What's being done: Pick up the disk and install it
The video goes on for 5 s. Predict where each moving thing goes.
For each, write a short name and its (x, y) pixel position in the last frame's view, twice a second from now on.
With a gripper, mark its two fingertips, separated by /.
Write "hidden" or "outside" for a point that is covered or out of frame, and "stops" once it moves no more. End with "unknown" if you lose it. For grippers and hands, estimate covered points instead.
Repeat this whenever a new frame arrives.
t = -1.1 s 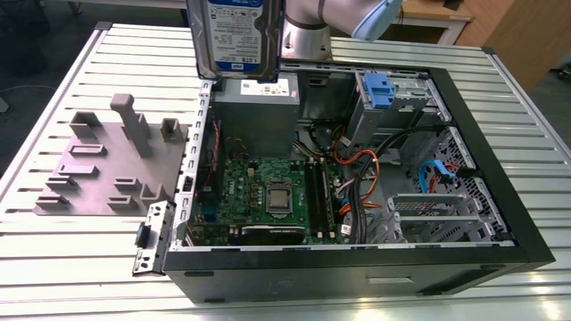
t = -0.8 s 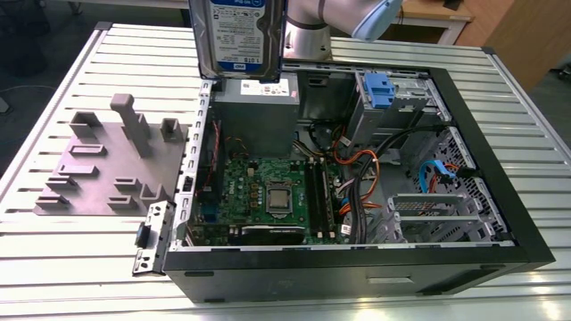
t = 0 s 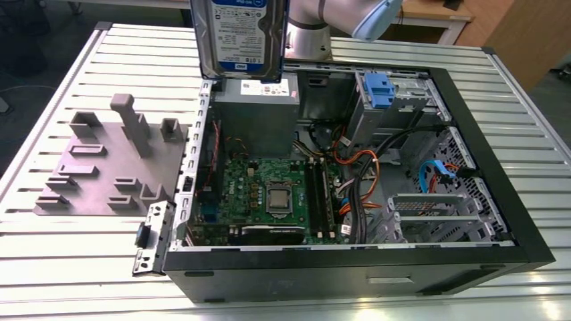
hard disk in blue caddy: (239, 28) (241, 28) (243, 29) (245, 29) (248, 29) (248, 30) (248, 32) (250, 33) (255, 34) (261, 34) (266, 35)
gripper: outside outside outside outside outside outside outside/(217, 1) outside/(218, 3) outside/(224, 4) outside/(233, 4) outside/(238, 5)

